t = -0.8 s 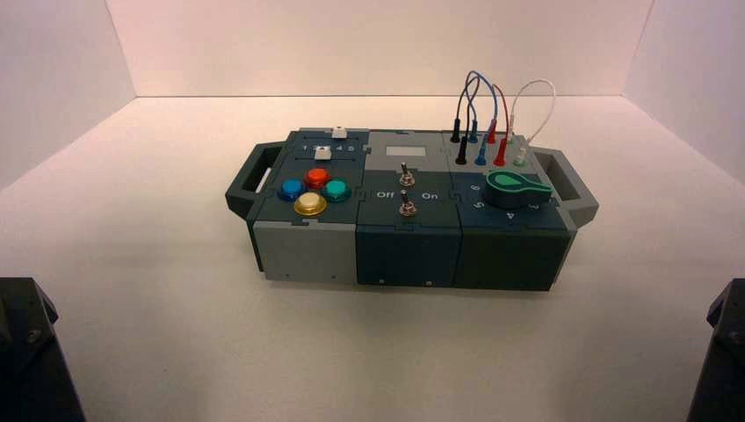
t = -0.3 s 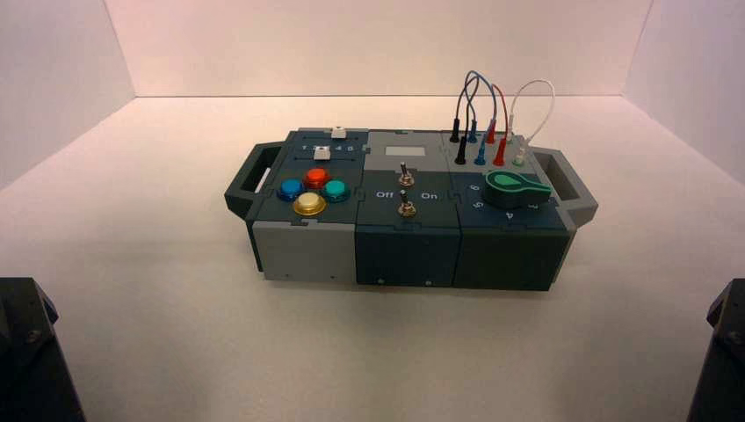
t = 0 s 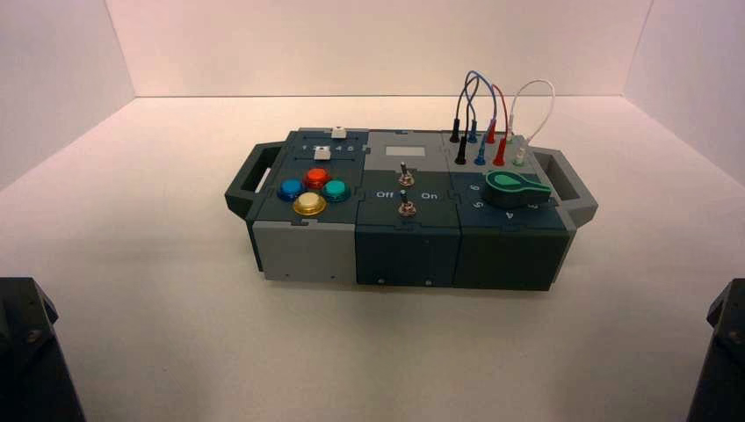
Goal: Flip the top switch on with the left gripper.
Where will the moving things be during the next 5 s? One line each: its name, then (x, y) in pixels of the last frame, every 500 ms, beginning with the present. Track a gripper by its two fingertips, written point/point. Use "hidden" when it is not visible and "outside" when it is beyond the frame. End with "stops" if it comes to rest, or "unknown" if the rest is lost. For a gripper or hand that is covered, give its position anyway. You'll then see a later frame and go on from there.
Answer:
robot's left gripper: outside outside (163, 9)/(164, 8) (195, 19)/(196, 19) (211, 44)/(211, 44) (239, 61)/(239, 61) (255, 81)/(255, 81) (296, 103)/(296, 103) (361, 142)/(361, 142) (377, 157)/(377, 157) (384, 164)/(384, 164)
robot's right gripper: outside outside (698, 1)/(701, 0) (628, 76)/(630, 76) (574, 132)/(576, 133) (556, 158)/(558, 159) (550, 177)/(551, 177) (546, 176)/(546, 176) stops

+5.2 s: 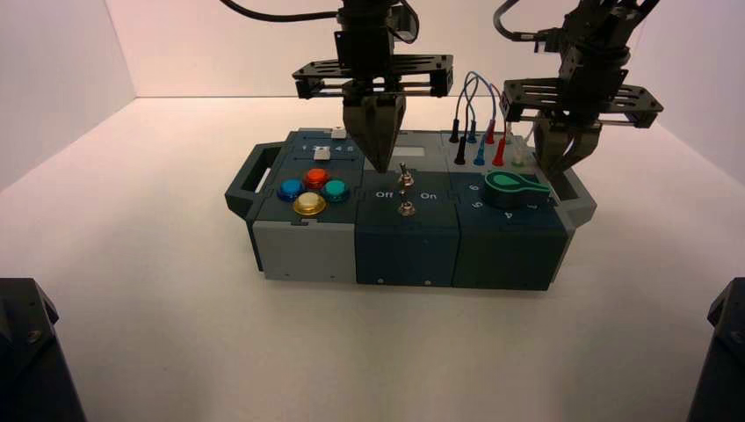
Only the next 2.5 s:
robot's left gripper: (388, 163)/(388, 163) (393, 165)/(394, 165) (398, 167)/(399, 167) (403, 164)/(403, 164) (409, 167)/(410, 168) (412, 169)/(412, 169)

